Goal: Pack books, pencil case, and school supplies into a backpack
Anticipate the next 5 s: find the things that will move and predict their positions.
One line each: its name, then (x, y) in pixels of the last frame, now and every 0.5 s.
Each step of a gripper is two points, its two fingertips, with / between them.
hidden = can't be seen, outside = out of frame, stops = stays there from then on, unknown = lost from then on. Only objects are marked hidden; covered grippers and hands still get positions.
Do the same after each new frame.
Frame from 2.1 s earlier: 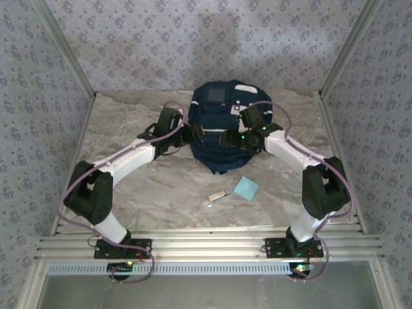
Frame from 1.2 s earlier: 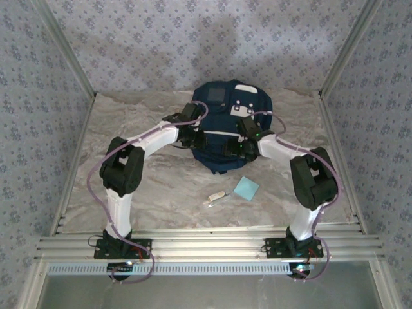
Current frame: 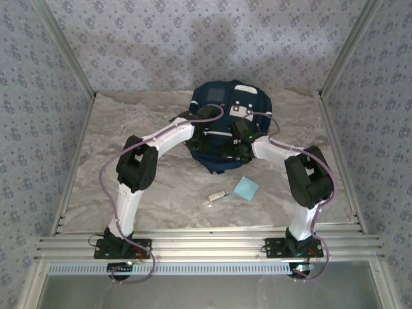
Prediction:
navy blue backpack: (228, 124) (227, 123) (223, 123) (216, 125) (210, 127) (204, 129) stops
light blue sticky note pad: (247, 189) (247, 189) (247, 189) (247, 189) (247, 189) (247, 189) (246, 189) (246, 189) (244, 187) (242, 185) (239, 184)
left gripper: (206, 151)/(209, 147) (194, 144)/(196, 141) (191, 140)/(192, 137) (188, 143)/(191, 138) (185, 147)/(189, 139) (190, 155)/(195, 145) (226, 180)/(231, 170) (232, 189)/(238, 180) stops
right gripper: (222, 155)/(223, 151) (220, 154)/(221, 150) (220, 154)/(221, 150) (229, 155)/(230, 149) (238, 157)/(238, 148) (246, 163)/(247, 153) (252, 189)/(255, 180) (250, 188)/(254, 180) (247, 186)/(251, 178) (245, 183)/(249, 175) (245, 181)/(249, 173)

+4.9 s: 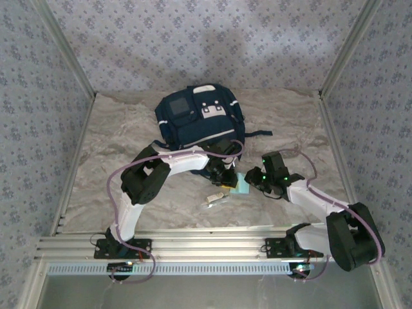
left gripper: (234, 189)/(238, 180) (234, 189)/(237, 180) (229, 181)/(232, 172) (224, 168)/(227, 160) (231, 170)/(233, 162) (234, 174)/(237, 166) (233, 178)/(237, 170) (233, 181)/(236, 173) (232, 182)/(236, 174) (233, 182)/(236, 175) (236, 178)/(237, 175)
right gripper: (245, 181)/(249, 173) (245, 183)/(248, 175) (246, 184)/(249, 176) (246, 182)/(249, 174) (248, 176)/(250, 168) (246, 176)/(248, 168) (246, 177)/(248, 168) (245, 178)/(248, 169) (238, 176)/(241, 168) (239, 176)/(242, 168) (241, 175)/(244, 166)

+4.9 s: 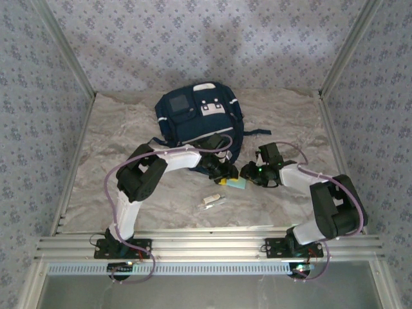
light blue sticky note pad: (236, 180) (234, 163) (234, 151) (239, 145) (241, 145) (245, 148) (248, 153) stops
left gripper: (236, 181)/(238, 178) (233, 166)/(234, 163) (233, 155)/(233, 151) (236, 150)/(235, 145) (235, 153)/(234, 144) (226, 150)/(227, 140) (211, 148)/(215, 139) (209, 154)/(215, 146) (213, 156)/(219, 149) (214, 157)/(220, 151) (211, 149)/(214, 146)
right gripper: (240, 176)/(243, 168) (243, 167)/(246, 158) (245, 157)/(247, 149) (244, 149)/(246, 141) (247, 149)/(247, 144) (249, 151)/(250, 148) (252, 155)/(252, 152) stops

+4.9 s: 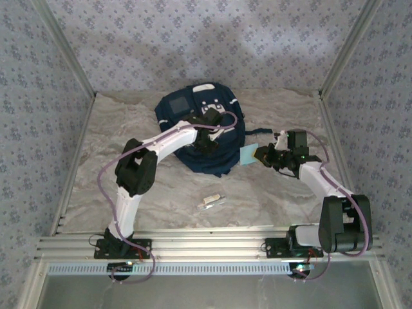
light blue sticky note pad: (249, 154) (240, 149) (226, 143) (220, 140) (215, 133) stops
left gripper: (212, 151)/(215, 149) (209, 139)/(212, 136) (206, 132)/(209, 129) (205, 129)/(209, 126) (205, 129)/(208, 126) (205, 129)/(208, 126) (206, 129)/(209, 126) (205, 130)/(208, 127) (204, 130)/(206, 127) stops
right gripper: (253, 156)/(254, 153) (244, 150)/(245, 147) (230, 144)/(231, 141) (224, 141)/(225, 138) (219, 134)/(220, 131) (222, 131)/(224, 123) (219, 171)/(216, 163) (215, 204)/(208, 198) (213, 208)/(206, 203) stops

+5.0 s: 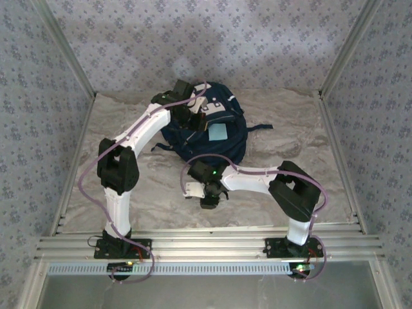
left gripper: (202, 129)/(205, 126) (203, 129)/(205, 125) (203, 128)/(206, 124) (204, 127)/(207, 124) (204, 127)/(207, 124) (205, 127)/(207, 124) (206, 127)/(209, 124) (208, 128)/(210, 125) (208, 126)/(210, 122) (217, 130)/(220, 119) (194, 126)/(198, 116)
right gripper: (210, 207)/(207, 203) (213, 182)/(211, 178) (215, 158)/(214, 153) (218, 133)/(218, 127) (213, 133)/(212, 124) (213, 140)/(212, 130) (217, 152)/(215, 142) (218, 156)/(216, 148) (213, 147)/(212, 138) (220, 150)/(217, 138) (197, 162)/(197, 151)

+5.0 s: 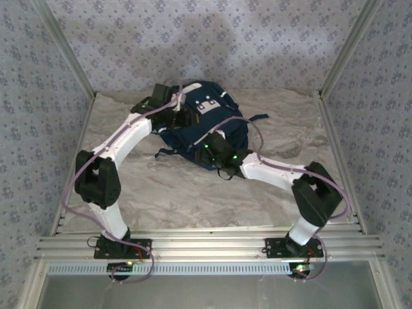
navy blue backpack: (204, 126) (204, 126) (204, 125) (204, 124) (204, 124) (207, 125) (215, 126) (220, 126) (220, 125) (219, 124) (218, 122)
left gripper: (194, 126)/(198, 116) (176, 130)/(180, 121) (174, 135)/(177, 127) (174, 136)/(177, 129) (178, 136)/(180, 131) (182, 139)/(184, 136) (195, 146)/(196, 141) (199, 147)/(199, 143) (193, 145)/(193, 141) (189, 144)/(190, 140) (189, 144)/(189, 140)
right gripper: (197, 162)/(197, 151) (176, 152)/(177, 143) (169, 142)/(172, 135) (169, 140)/(172, 135) (192, 147)/(195, 143) (210, 153)/(210, 148) (213, 156)/(213, 150) (211, 156)/(211, 150) (209, 154)/(209, 148) (210, 151)/(210, 145) (221, 149)/(221, 143)

